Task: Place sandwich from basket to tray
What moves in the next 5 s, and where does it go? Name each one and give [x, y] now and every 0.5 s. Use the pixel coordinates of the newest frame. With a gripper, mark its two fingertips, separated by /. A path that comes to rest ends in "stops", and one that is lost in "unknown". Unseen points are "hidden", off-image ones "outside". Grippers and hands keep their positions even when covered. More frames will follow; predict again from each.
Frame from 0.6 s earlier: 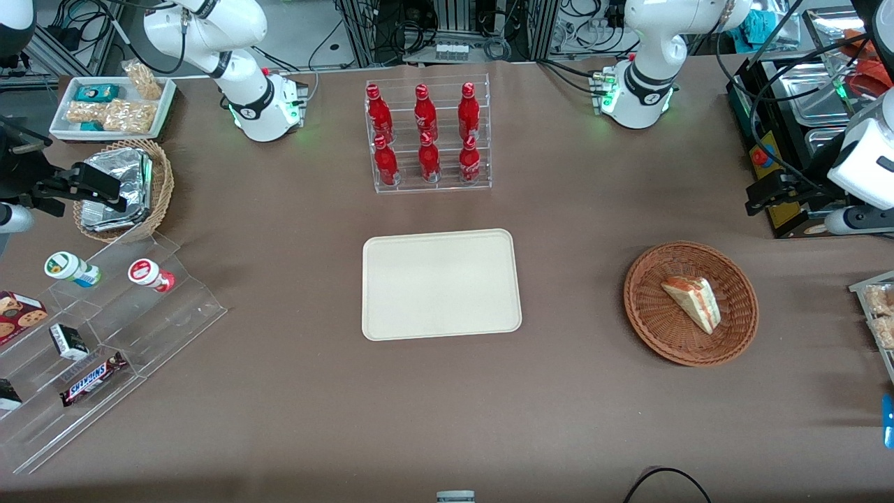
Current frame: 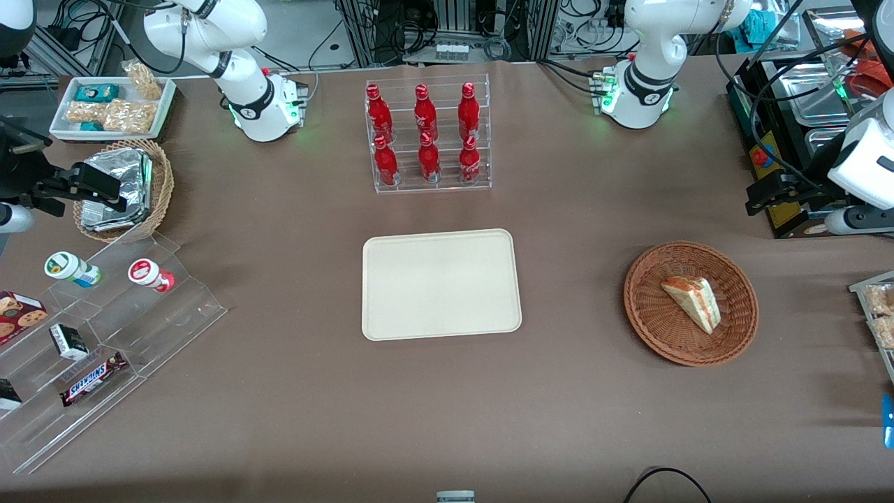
triangular sandwich: [694, 302] [694, 302] [694, 302] [694, 302] [694, 302] [683, 299] [661, 295] [568, 289] [471, 284] [440, 282] [440, 282]
gripper: [750, 210]/[807, 206] [744, 212]/[799, 207] [706, 260]/[754, 256] [699, 285]/[739, 274] [690, 309]/[713, 283] [684, 297]/[697, 284] [664, 281]/[670, 279] [550, 274]/[557, 274] [456, 263]/[462, 262] [436, 270]/[442, 269] [426, 269]/[445, 266]

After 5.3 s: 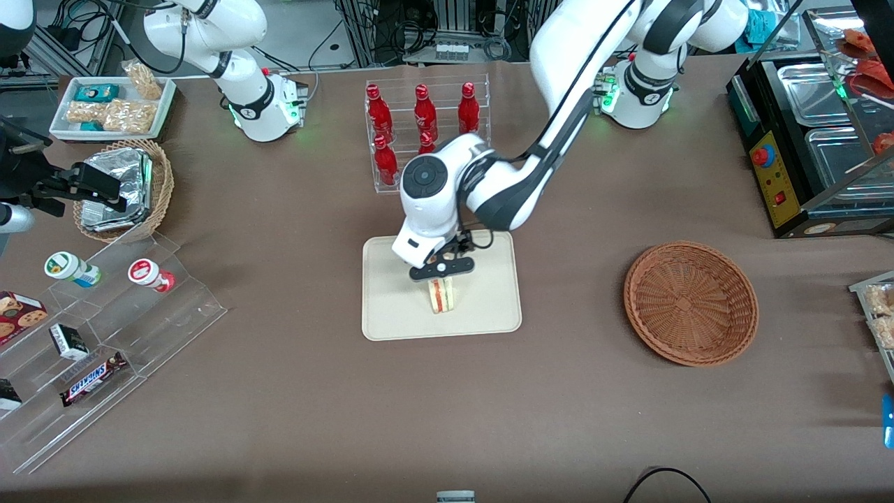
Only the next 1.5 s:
gripper: [423, 263]/[460, 256] [494, 270]/[534, 257] [574, 267]/[619, 258] [641, 229]/[690, 226]

